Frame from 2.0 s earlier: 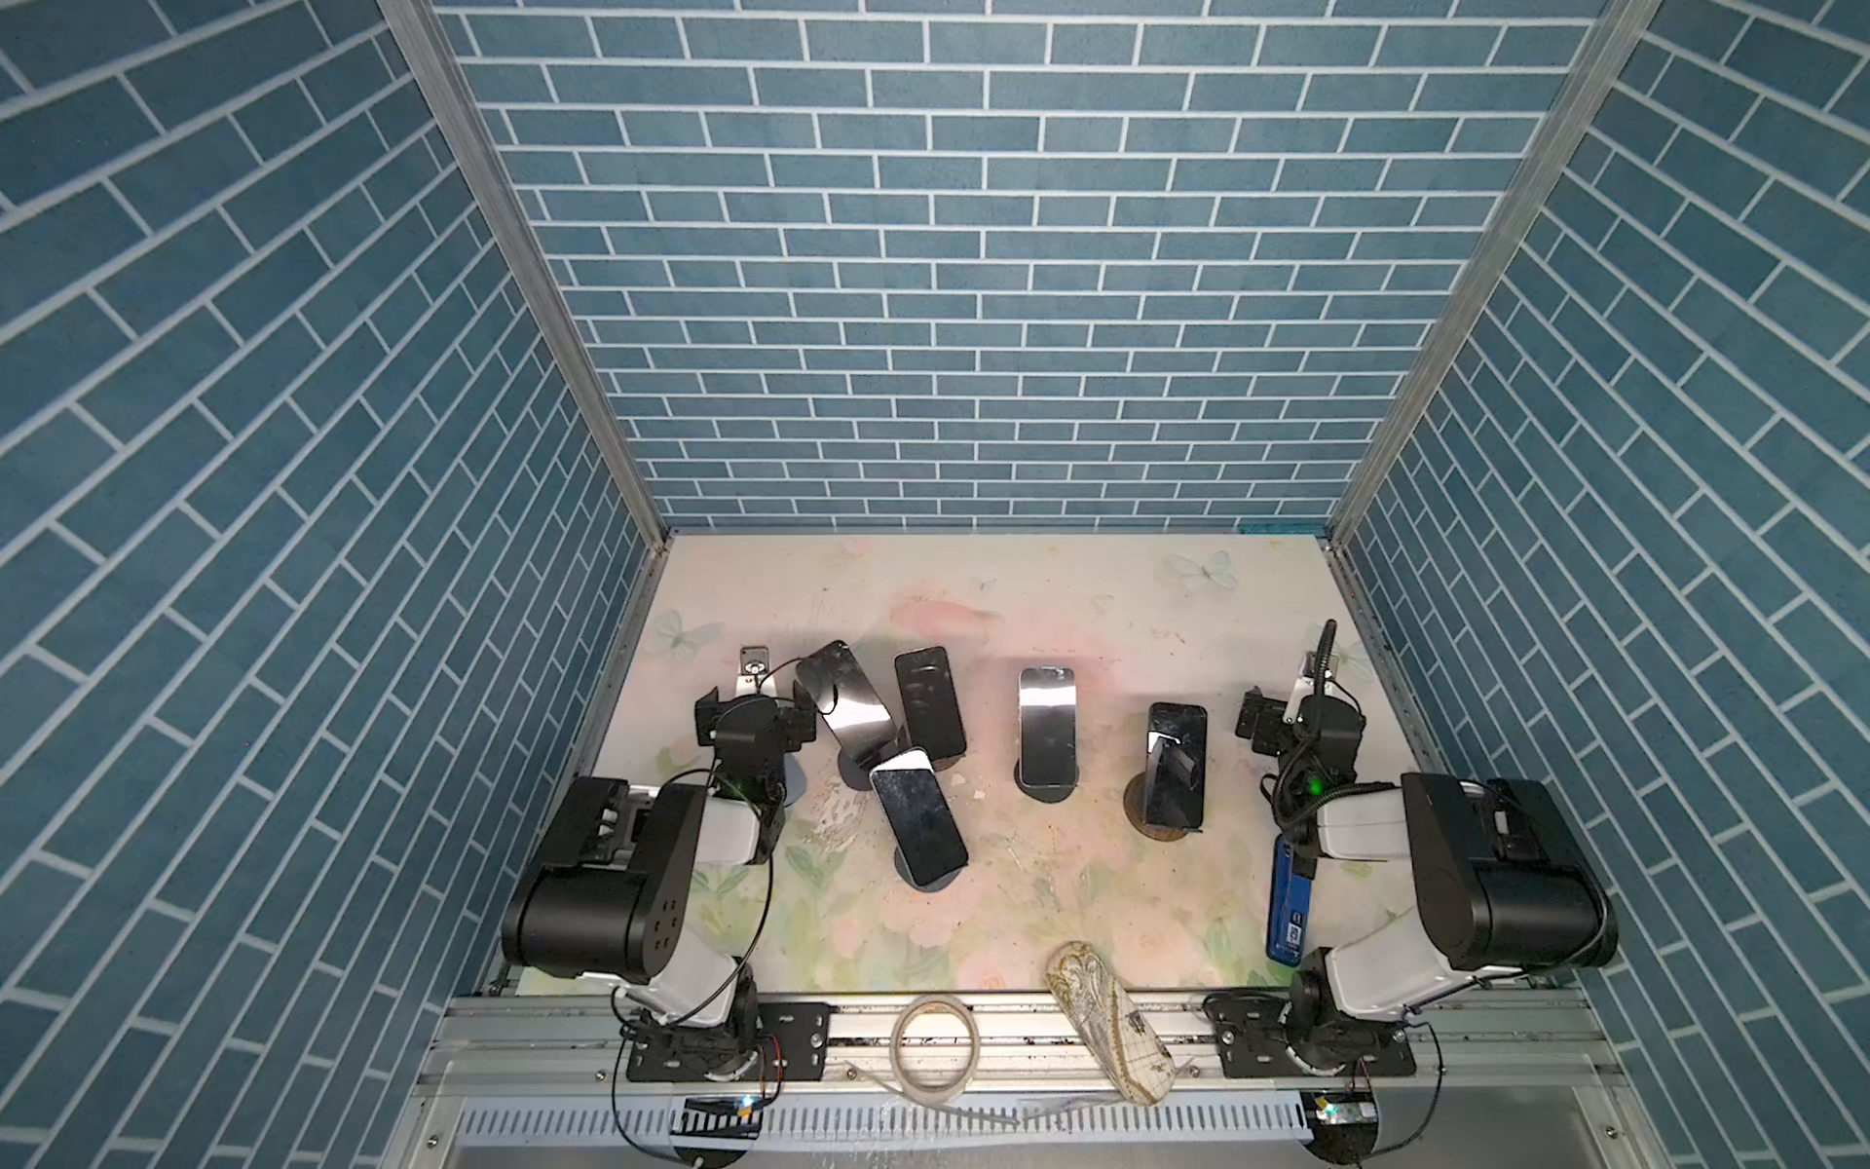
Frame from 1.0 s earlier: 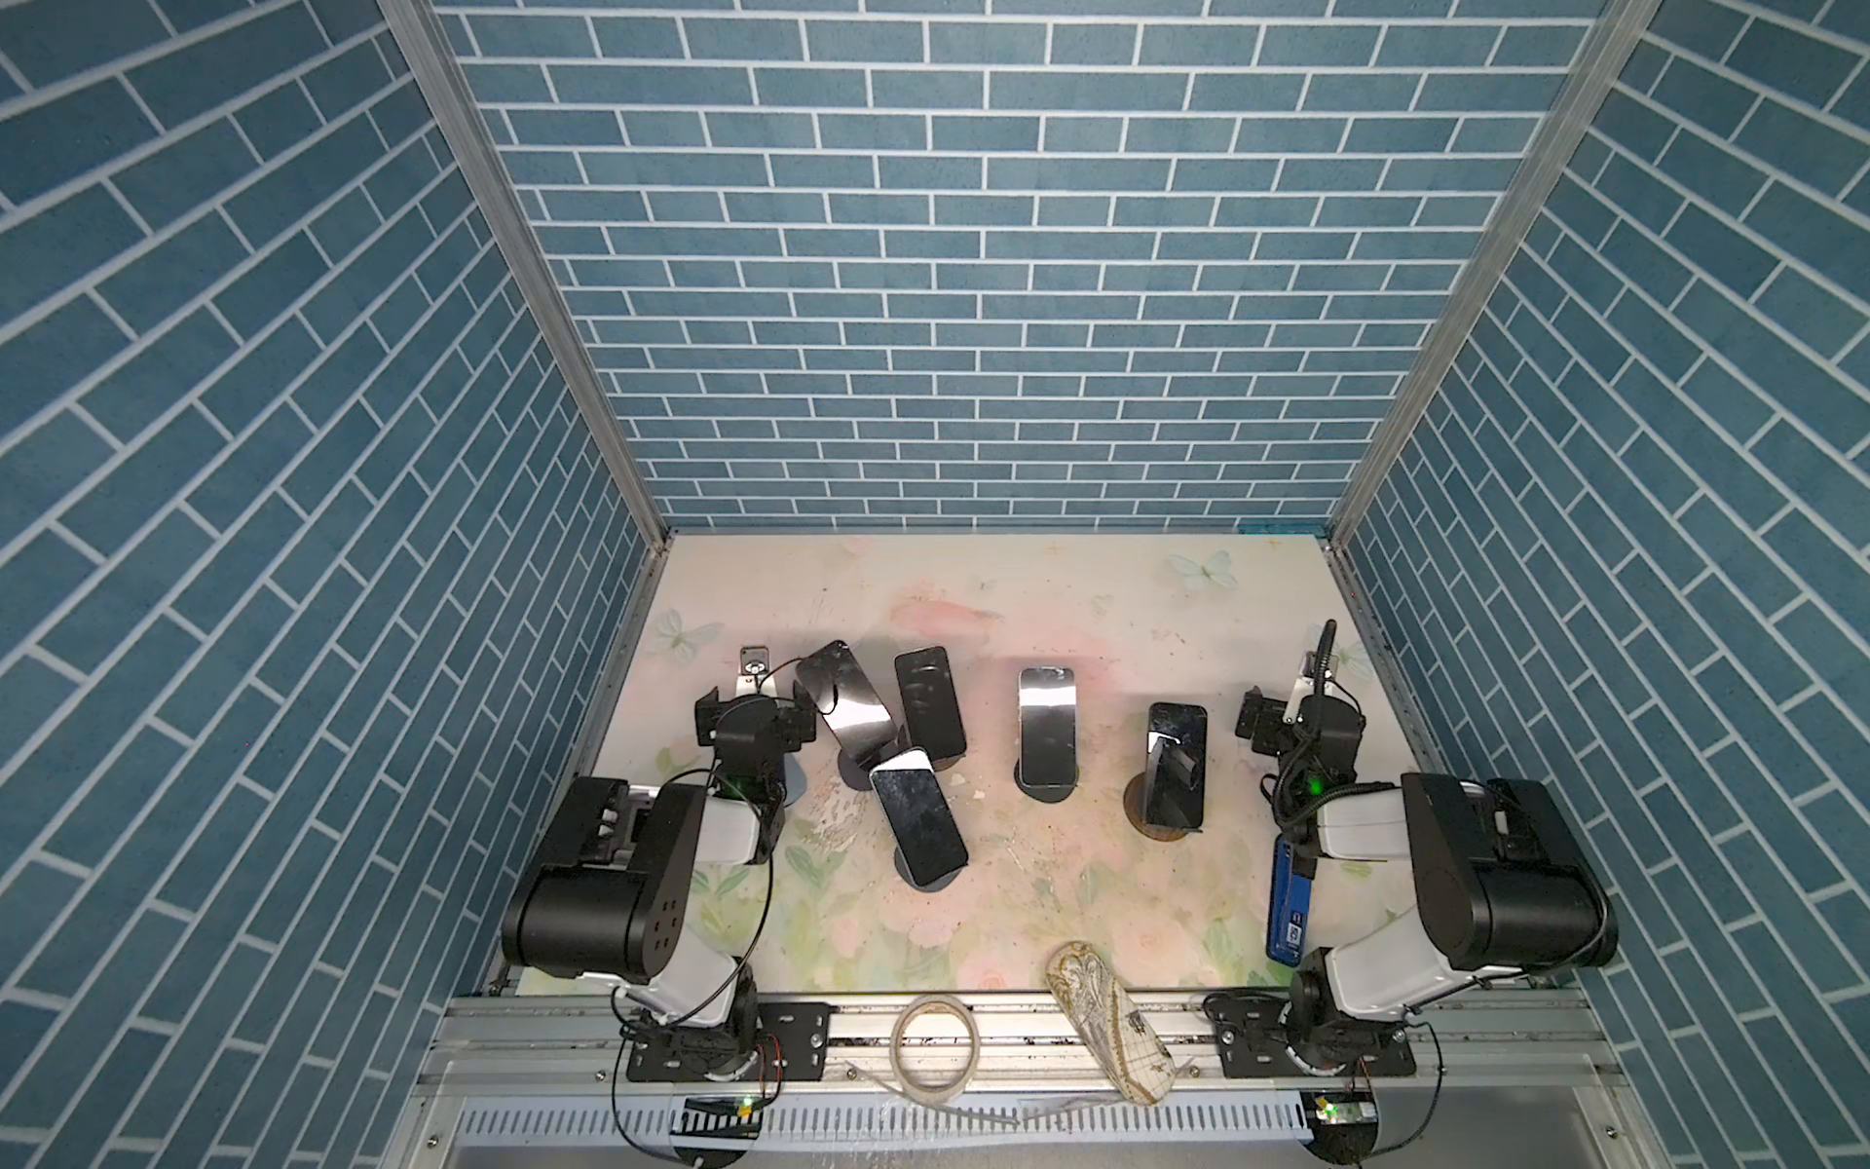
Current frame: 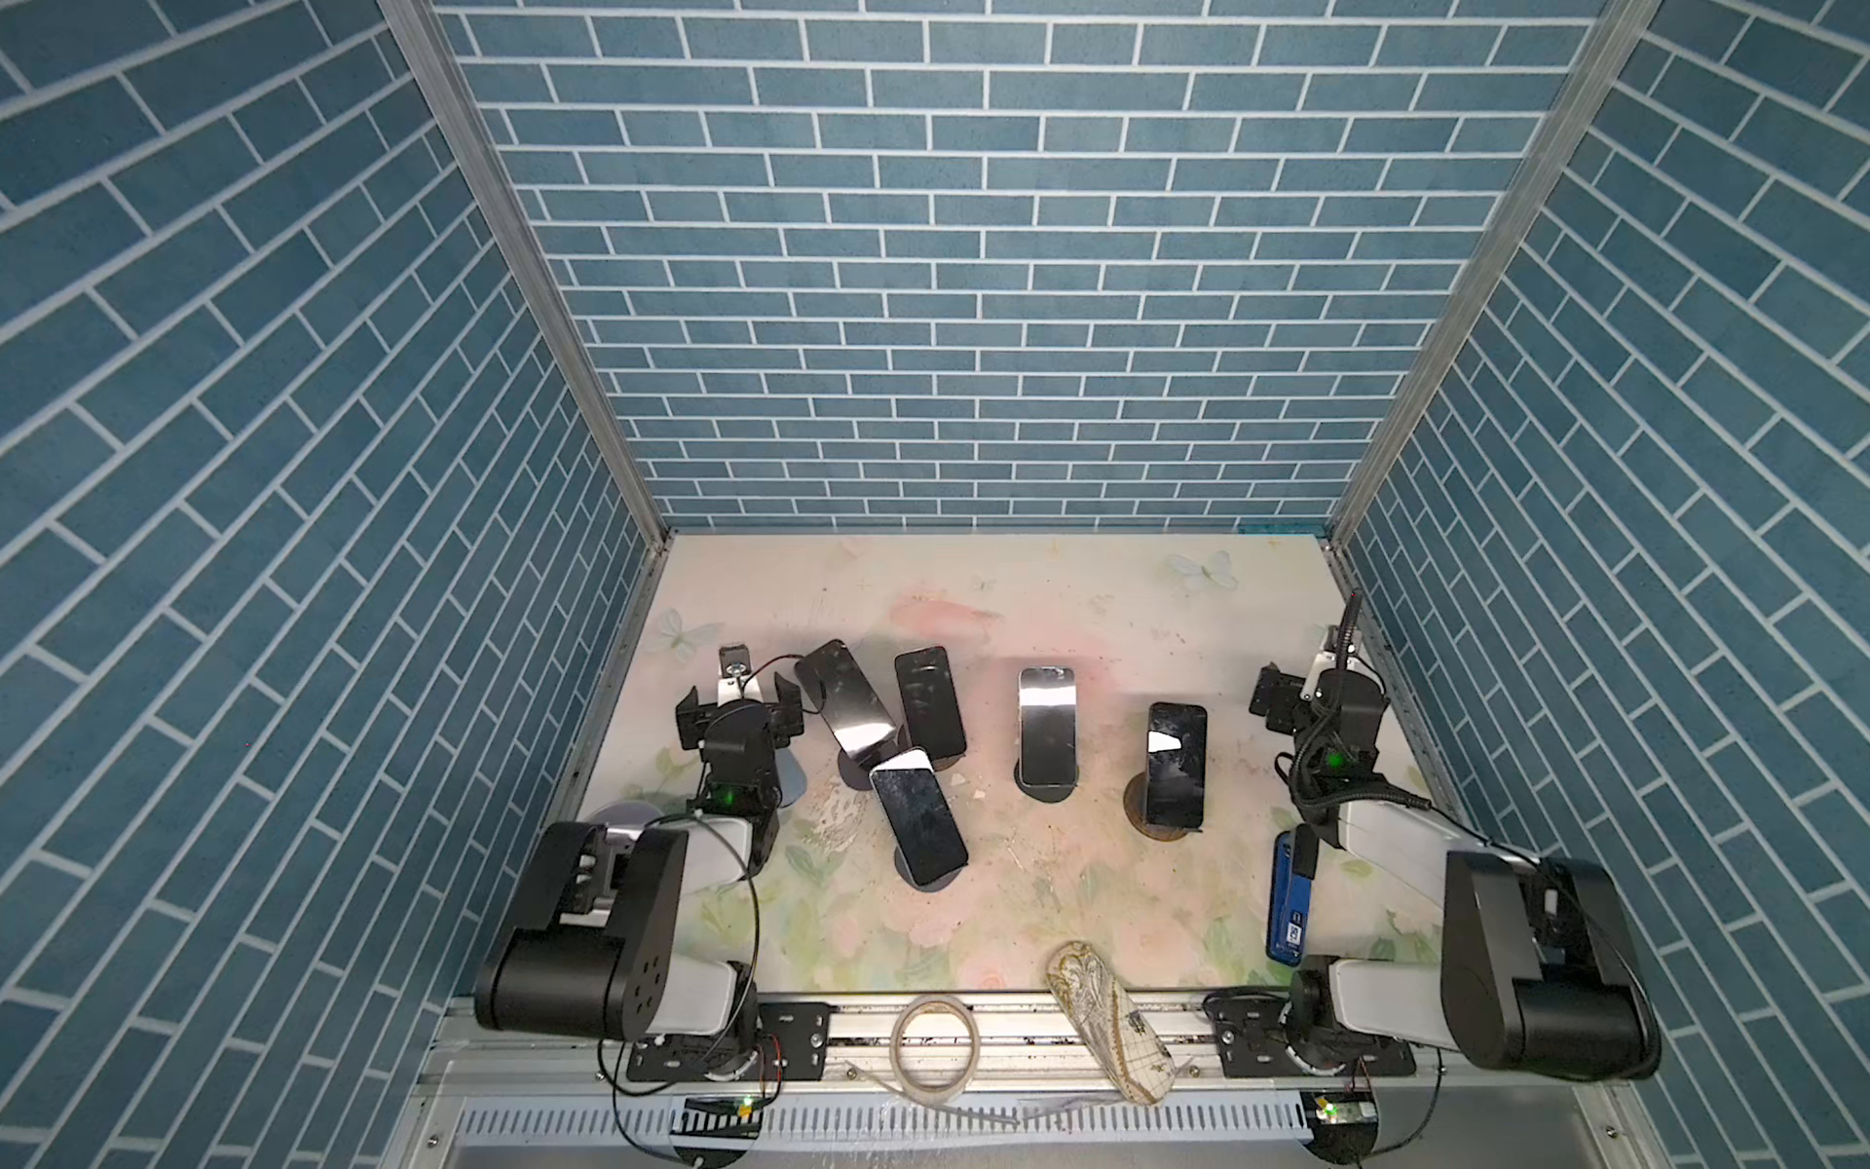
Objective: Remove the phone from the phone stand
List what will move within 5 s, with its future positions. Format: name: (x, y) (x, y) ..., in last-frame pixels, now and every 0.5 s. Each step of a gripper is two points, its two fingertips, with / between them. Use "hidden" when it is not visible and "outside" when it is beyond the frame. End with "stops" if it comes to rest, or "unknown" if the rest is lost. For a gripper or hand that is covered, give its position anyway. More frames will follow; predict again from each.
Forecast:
black smartphone: (1175, 766) (1175, 766) (1175, 766) (1175, 766) (1175, 766) (1175, 766) (1175, 766) (1175, 761) (1166, 721) (1151, 676) (1149, 663)
robot's left gripper: (698, 690)/(774, 678) (656, 697)/(733, 671) (636, 675)/(720, 643) (689, 660)/(771, 634) (717, 651)/(798, 630) (720, 651)/(800, 630) (757, 636)/(833, 625) (820, 616)/(886, 622) (845, 623)/(911, 636) (886, 642)/(951, 667) (911, 648)/(974, 677)
robot's right gripper: (1272, 668)/(1346, 685) (1279, 662)/(1355, 687) (1234, 676)/(1311, 696) (1177, 711)/(1252, 725) (1149, 728)/(1221, 737) (1143, 724)/(1208, 733) (1147, 723)/(1199, 730) (1148, 722)/(1200, 729) (1142, 675)/(1194, 683) (1129, 638)/(1180, 645) (1124, 628)/(1172, 636)

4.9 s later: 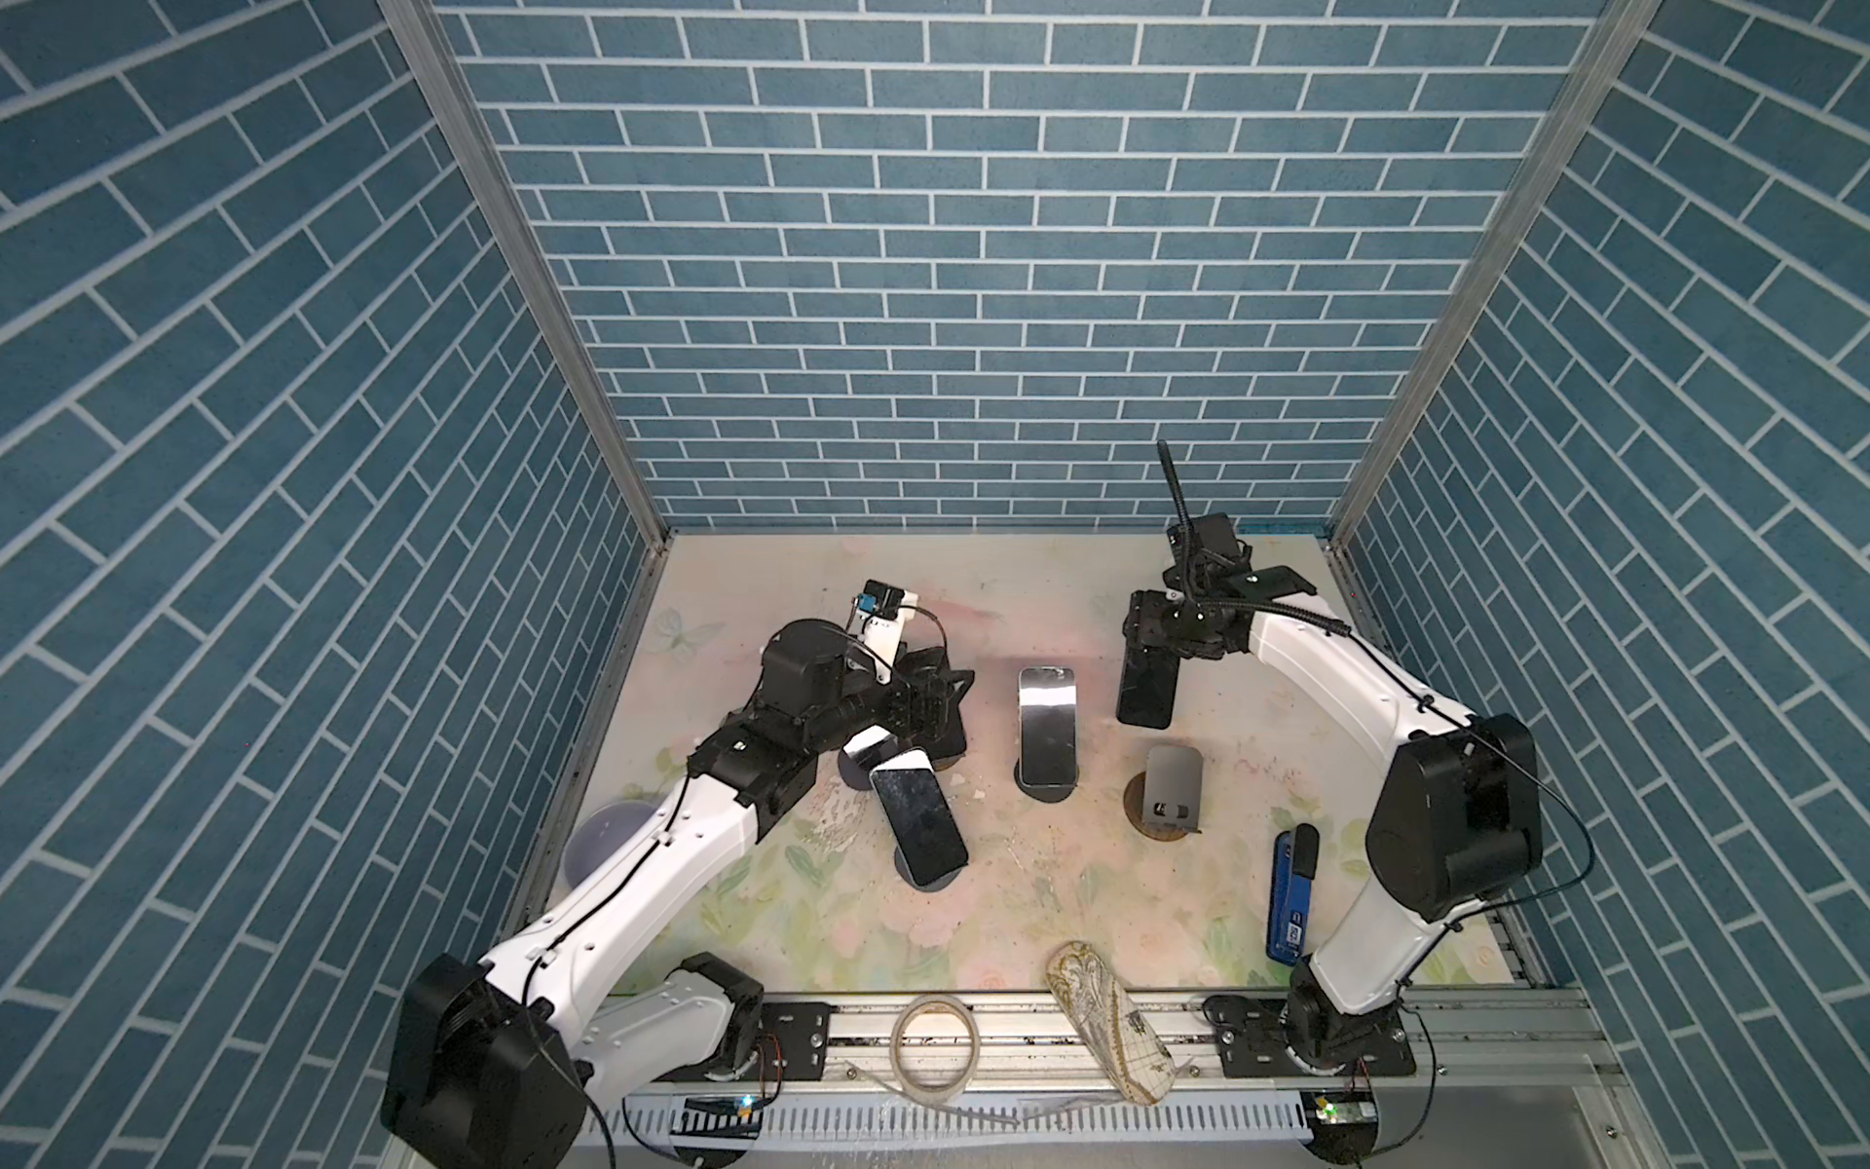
black smartphone: (1151, 663) (1134, 658) (1119, 656) (1107, 650) (1101, 653) (1098, 662) stops
robot's right gripper: (1126, 629)/(1175, 637) (1108, 628)/(1155, 634) (1092, 624)/(1137, 631) (1082, 619)/(1126, 626) (1074, 627)/(1117, 632) (1069, 633)/(1112, 637) stops

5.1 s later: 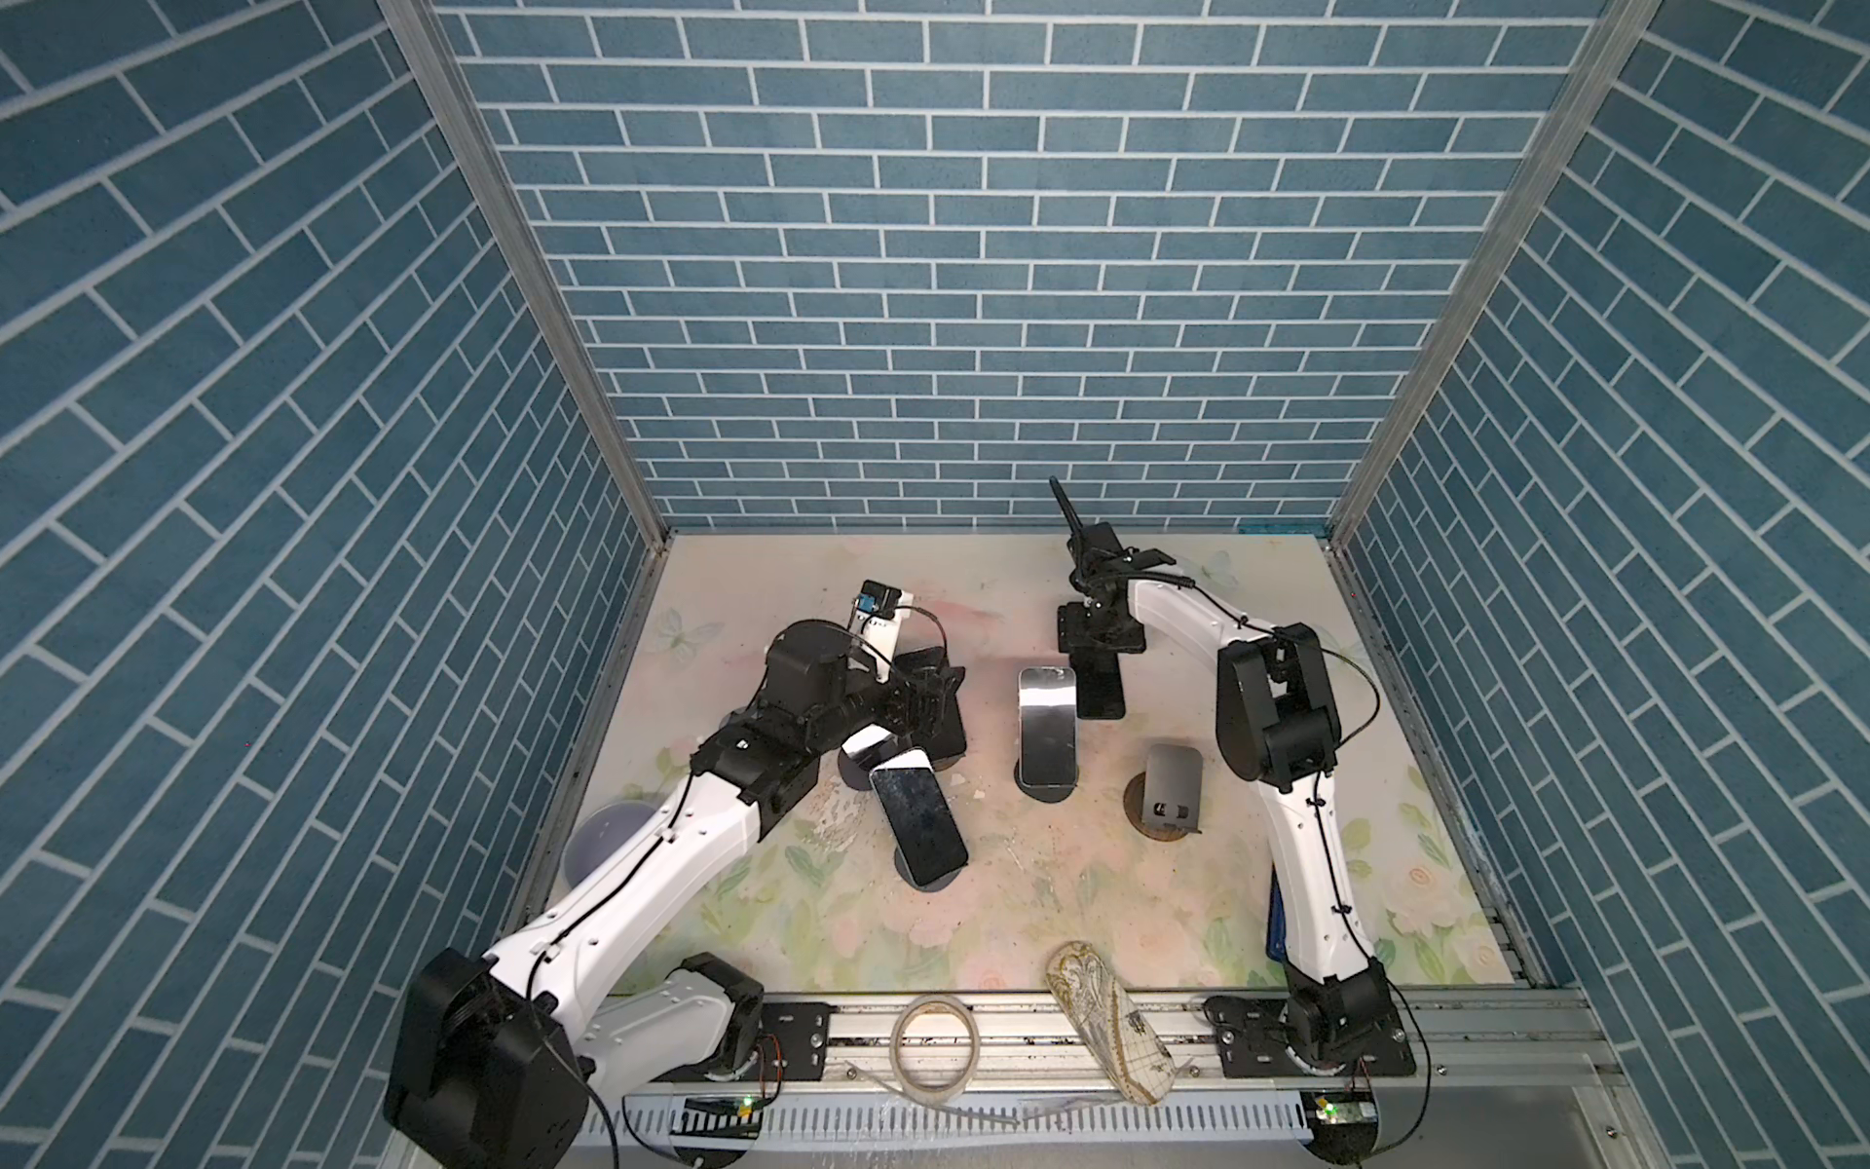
grey phone stand with wooden base: (1166, 792) (1166, 792) (1166, 792) (1166, 792) (1166, 792) (1166, 792) (1166, 792) (1174, 767) (1191, 700) (1179, 657) (1176, 655)
robot's left gripper: (897, 645)/(963, 673) (895, 645)/(962, 672) (897, 653)/(963, 679) (903, 659)/(968, 683) (932, 666)/(998, 699) stops
robot's right gripper: (1066, 646)/(1114, 646) (1065, 641)/(1114, 642) (1083, 617)/(1135, 618) (1125, 646)/(1183, 649) (1145, 710)/(1210, 716) (1138, 748)/(1200, 754) (1140, 759)/(1191, 765) (1148, 734)/(1199, 738) (1176, 666)/(1225, 671) (1161, 627)/(1206, 632) (1156, 625)/(1202, 629)

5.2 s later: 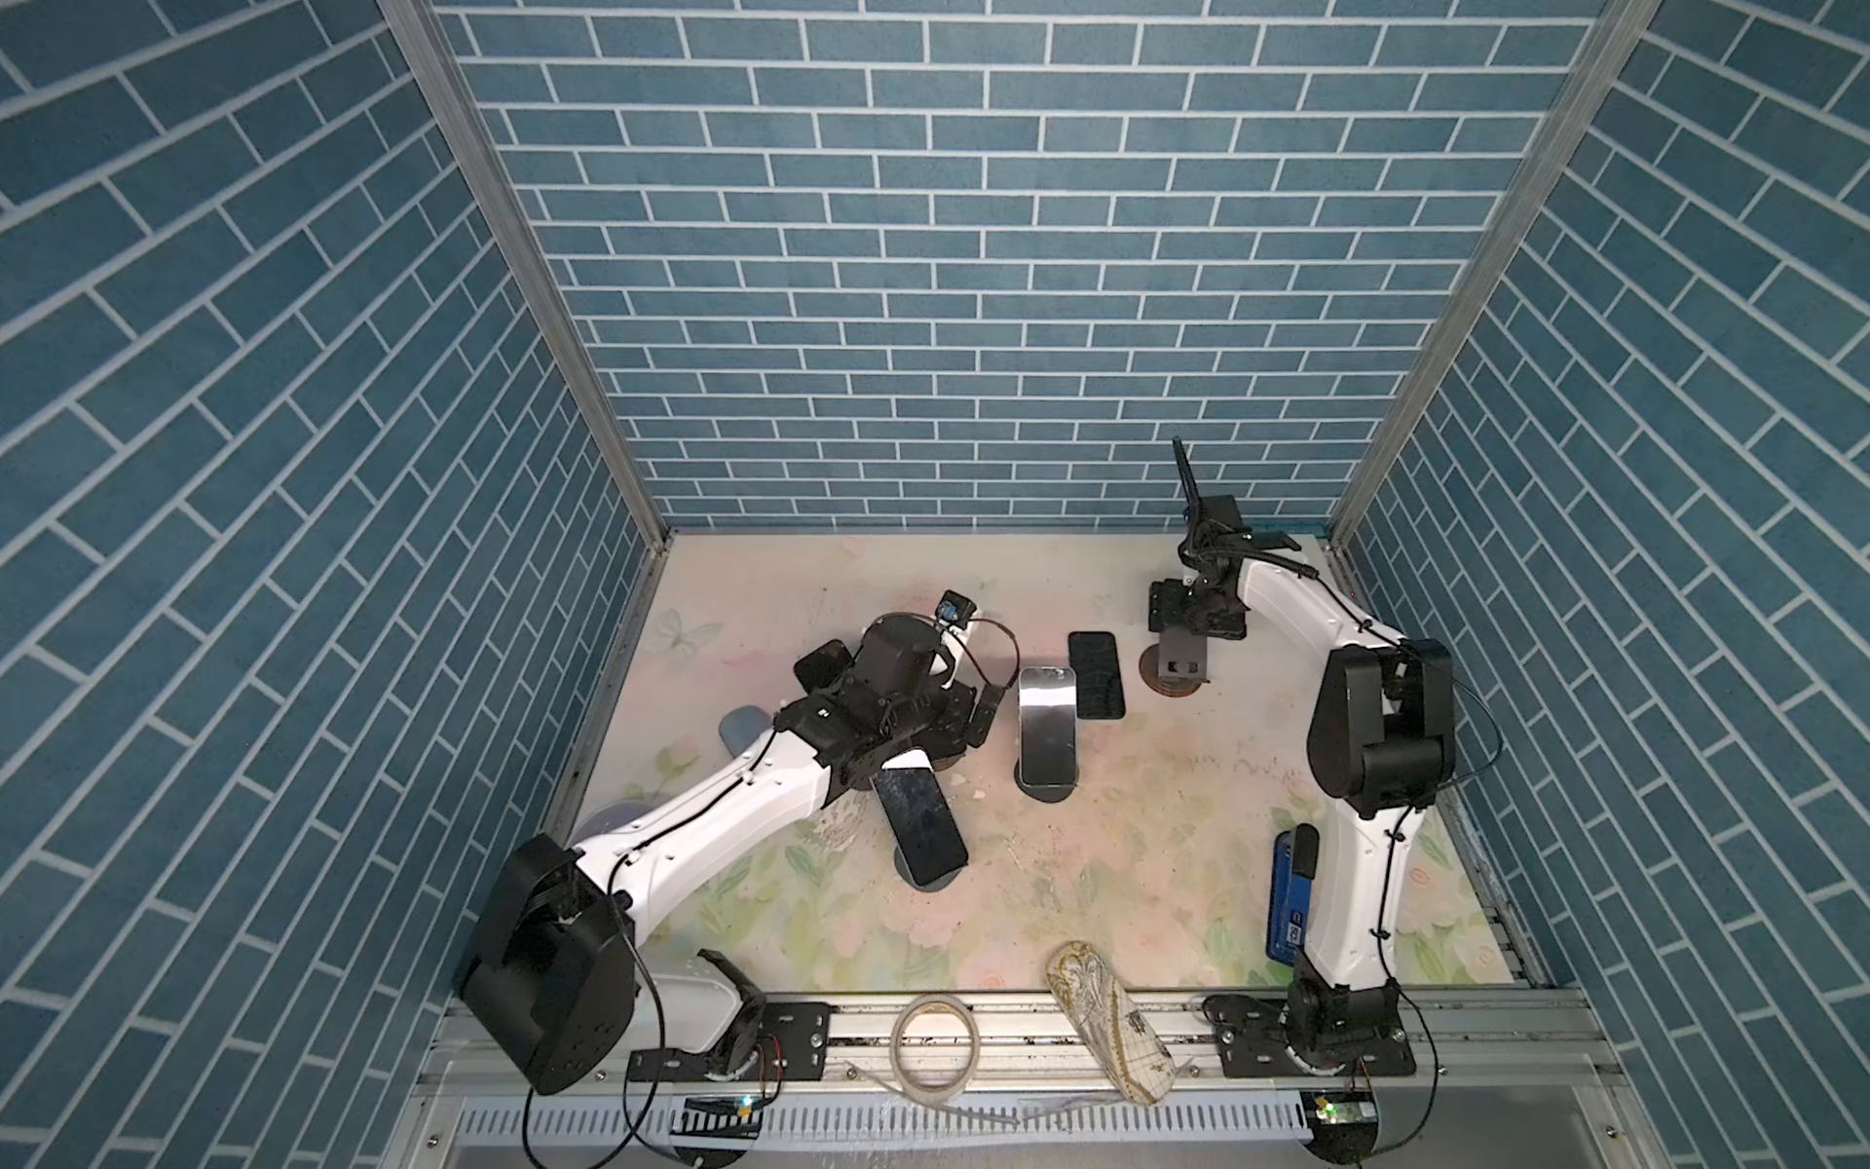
robot's left gripper: (936, 657)/(1002, 692) (934, 655)/(1002, 688) (976, 651)/(1047, 684) (980, 676)/(1056, 695) (990, 689)/(1065, 702) (1001, 688)/(1077, 695) (1011, 693)/(1085, 697) (1015, 699)/(1081, 702) (1021, 698)/(1077, 700) (1021, 697)/(1077, 699) (1021, 680)/(1078, 683)
robot's right gripper: (1152, 625)/(1206, 630) (1169, 607)/(1227, 615) (1198, 630)/(1259, 644) (1208, 661)/(1270, 675) (1210, 674)/(1273, 688) (1209, 681)/(1272, 695) stops

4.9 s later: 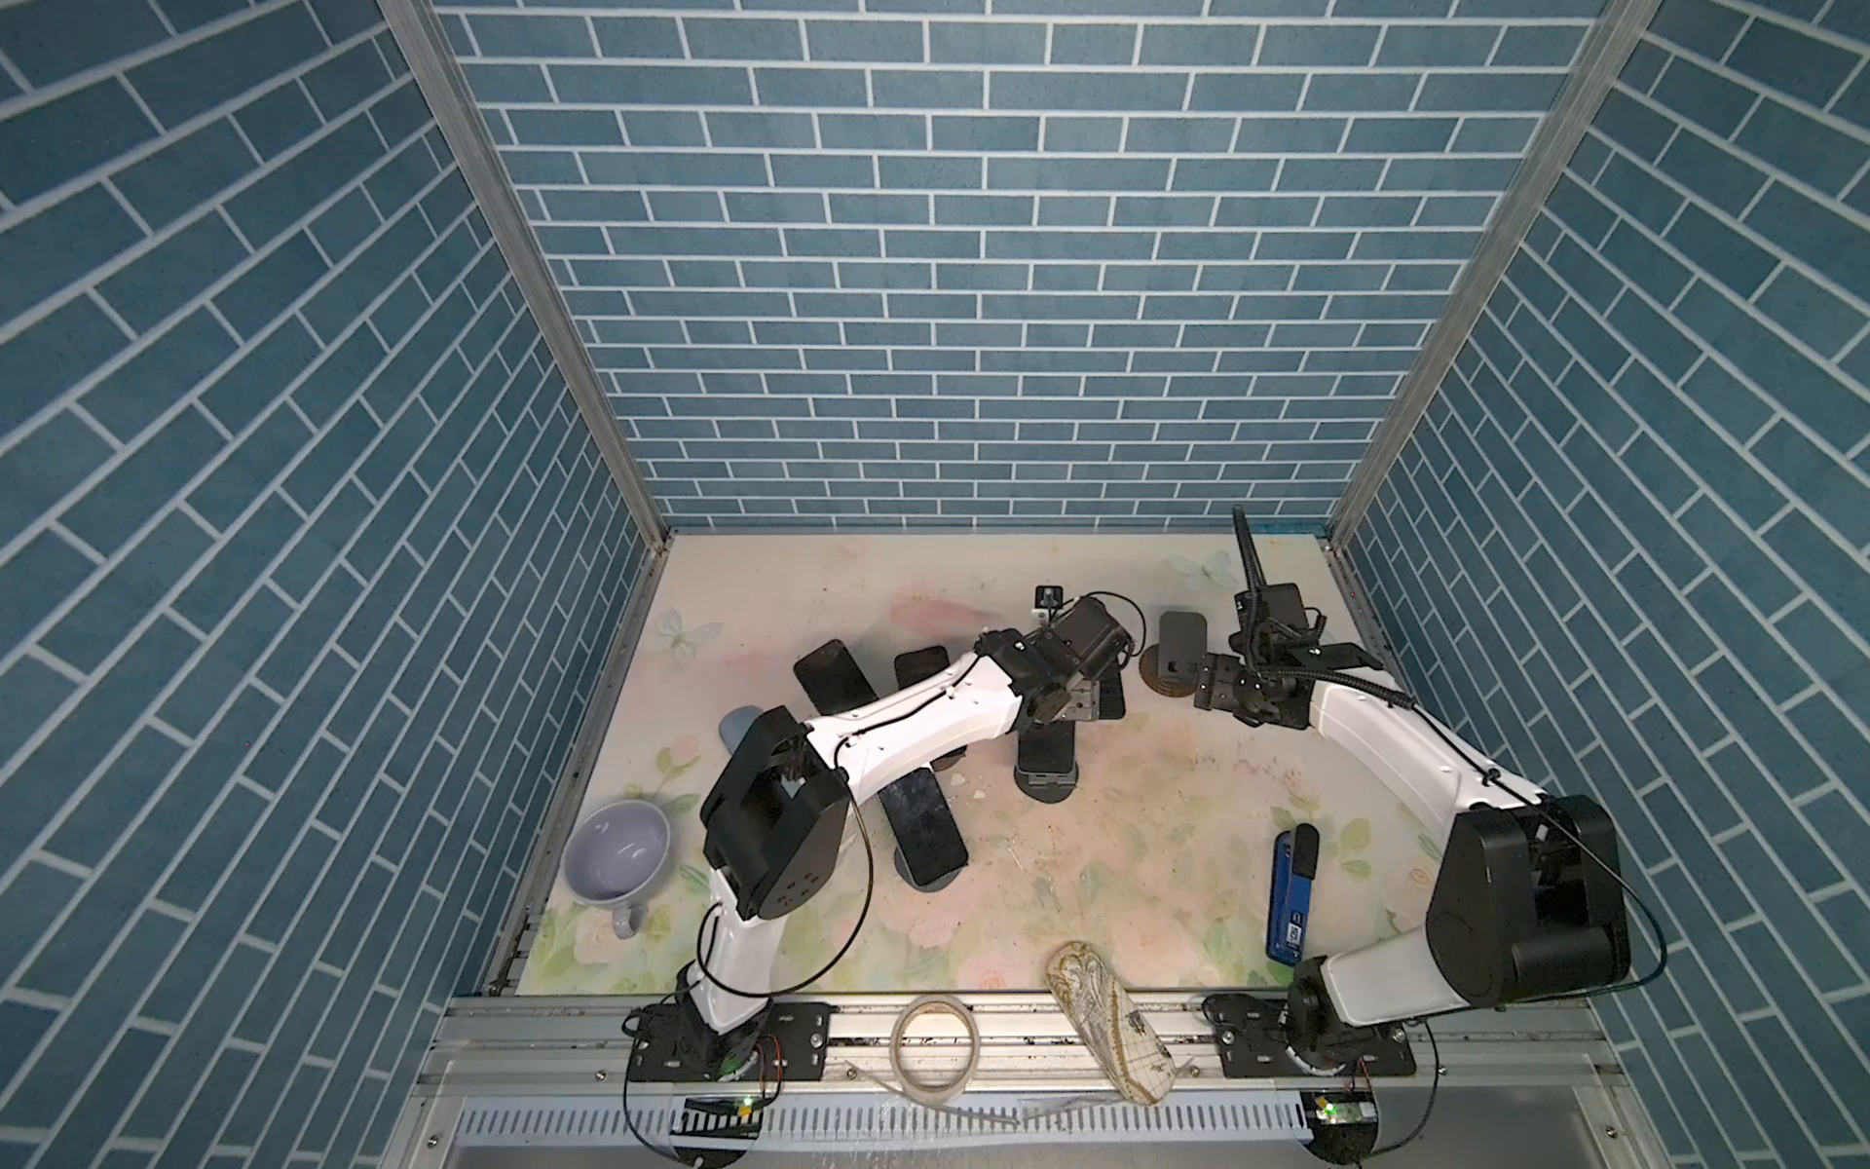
glossy black smartphone: (1046, 716) (1061, 706) (1104, 713) (1134, 751) (1139, 776) (1128, 792) stops
robot's left gripper: (1021, 685)/(1078, 687) (1030, 677)/(1087, 682) (1076, 679)/(1136, 685) (1111, 727)/(1169, 731) (1115, 755)/(1171, 756) (1100, 763)/(1155, 761) (1089, 775)/(1142, 767) stops
robot's right gripper: (1204, 688)/(1266, 702) (1205, 688)/(1267, 702) (1219, 684)/(1283, 698) (1234, 688)/(1301, 704) (1240, 693)/(1308, 709) (1249, 693)/(1318, 710) stops

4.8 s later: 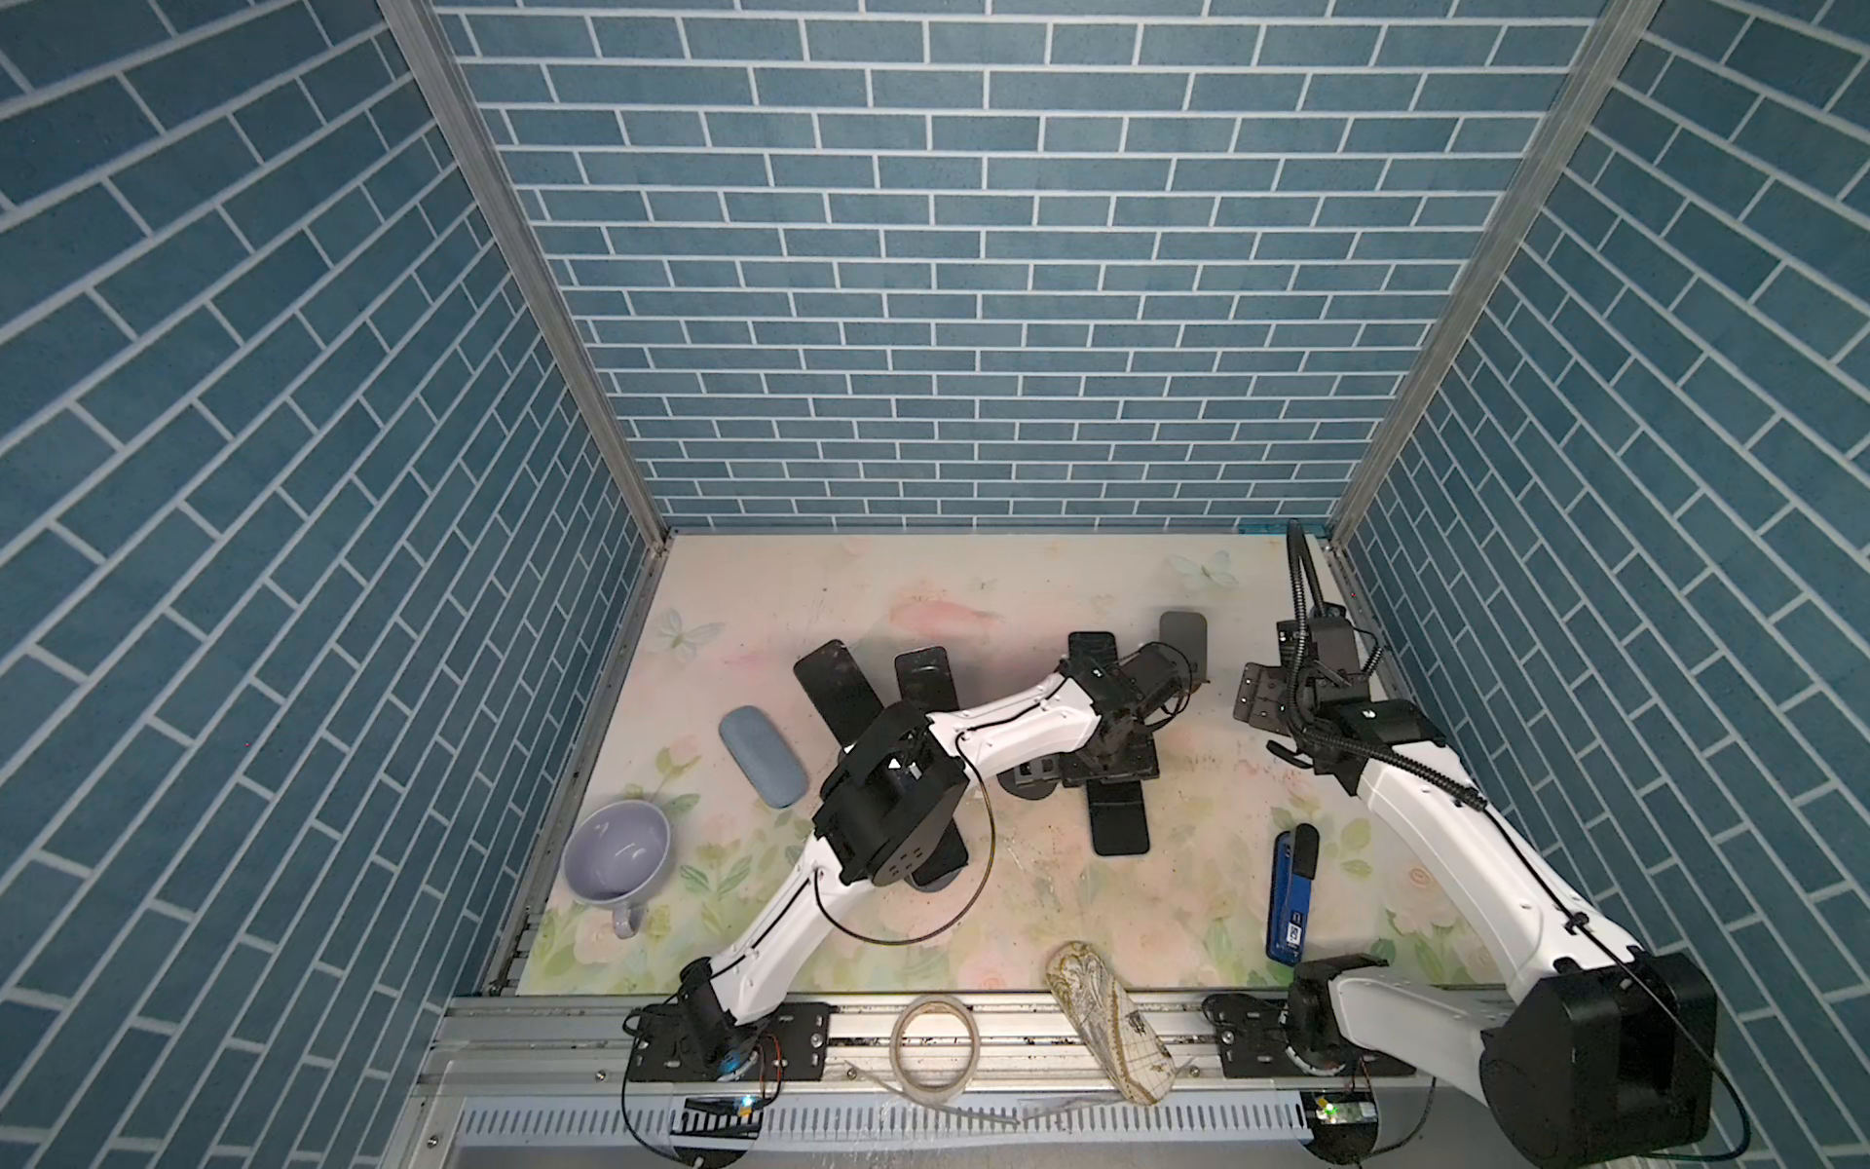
robot's left gripper: (1086, 777)/(1139, 771) (1086, 777)/(1141, 770) (1088, 775)/(1144, 767) (1082, 769)/(1137, 764) (1078, 751)/(1136, 752) (1076, 725)/(1141, 735) (1020, 713)/(1089, 721) (989, 733)/(1056, 733) (996, 732)/(1055, 729) stops

